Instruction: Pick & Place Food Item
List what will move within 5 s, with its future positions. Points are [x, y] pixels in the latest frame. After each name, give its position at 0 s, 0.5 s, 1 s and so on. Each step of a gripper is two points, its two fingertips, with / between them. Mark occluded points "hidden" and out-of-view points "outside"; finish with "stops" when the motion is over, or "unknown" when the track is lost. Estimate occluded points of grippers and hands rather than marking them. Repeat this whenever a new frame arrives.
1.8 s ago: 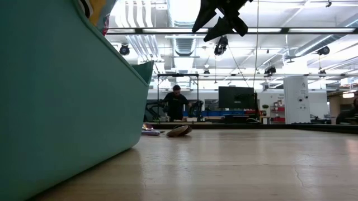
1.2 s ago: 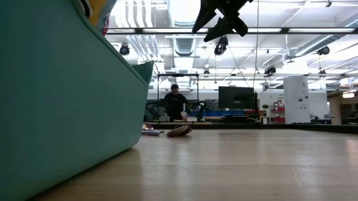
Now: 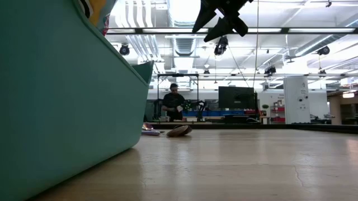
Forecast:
robot's left gripper: [53, 124]/[75, 125] [61, 127]/[83, 126] [78, 129]/[98, 125] [75, 121]/[95, 119] [68, 126]/[88, 125] [67, 128]/[84, 127] [73, 129]/[79, 128] [74, 129]/[81, 129] [77, 129]/[78, 129] [79, 127]/[79, 127] [80, 119]/[80, 119]
robot's right gripper: [194, 33]/[204, 41] [194, 29]/[204, 38] [192, 19]/[200, 33] [192, 16]/[199, 31] [193, 21]/[201, 35] [194, 22]/[202, 36] [194, 22]/[202, 36] [194, 22]/[202, 36] [194, 22]/[202, 36] [194, 22]/[202, 36] [194, 19]/[201, 35]

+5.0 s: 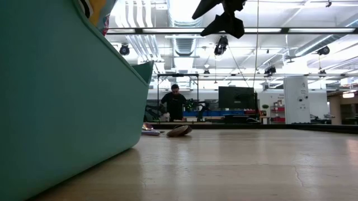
yellow snack bag: [96, 15] [96, 15] [96, 15] [96, 15] [96, 15] [96, 15] [96, 15] [96, 15] [96, 15] [110, 15] [112, 16]
robot's left gripper: [80, 119]/[80, 119] [83, 100]/[83, 100] [90, 75]/[90, 75] [82, 47]/[82, 47] [45, 38]/[45, 38] outside outside outside outside outside outside

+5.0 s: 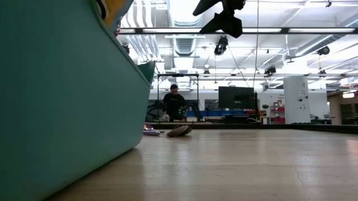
robot's left gripper: outside outside [59, 34]/[74, 26] [77, 46]/[88, 42] [89, 67]/[98, 65] [94, 102]/[102, 102] [97, 119]/[104, 119] [94, 125]/[101, 124] [96, 126]/[101, 126] [98, 126]/[99, 126] [98, 124]/[98, 124]

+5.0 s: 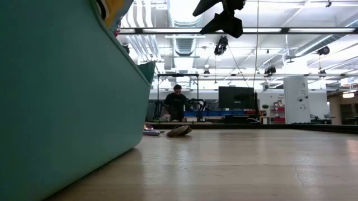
robot's left gripper: [98, 124]/[98, 124] [100, 106]/[100, 106] [105, 69]/[105, 69] [95, 47]/[95, 47] [74, 39]/[74, 39] [78, 39]/[78, 39] [74, 44]/[79, 41] [63, 56]/[82, 48] [69, 81]/[88, 80] [73, 108]/[91, 109] [72, 119]/[87, 120]

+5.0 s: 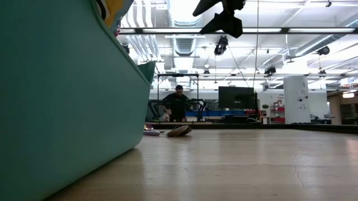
robot's left gripper: [72, 119]/[87, 120] [73, 115]/[88, 115] [78, 108]/[93, 107] [102, 92]/[114, 84] [68, 99]/[85, 98] [71, 116]/[88, 116] [73, 125]/[90, 124] [83, 127]/[99, 125] [110, 129]/[124, 122] [108, 126]/[122, 119] [96, 115]/[111, 110]
robot's right gripper: [195, 16]/[201, 32] [195, 16]/[201, 32] [195, 16]/[201, 32] [196, 9]/[201, 28] [196, 10]/[201, 28] [196, 10]/[201, 28] [198, 12]/[203, 31] [199, 12]/[203, 31] [200, 6]/[204, 27] stops

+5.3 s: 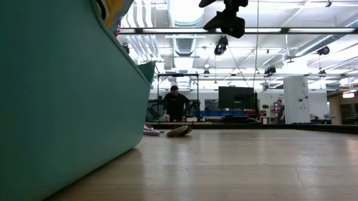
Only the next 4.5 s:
robot's left gripper: [92, 123]/[107, 118] [97, 128]/[111, 120] [104, 130]/[115, 124] [105, 130]/[112, 127] [106, 130]/[109, 128] [108, 129]/[108, 129] [108, 125]/[108, 125] [110, 118]/[110, 118] [115, 94]/[115, 94] [120, 73]/[120, 73]

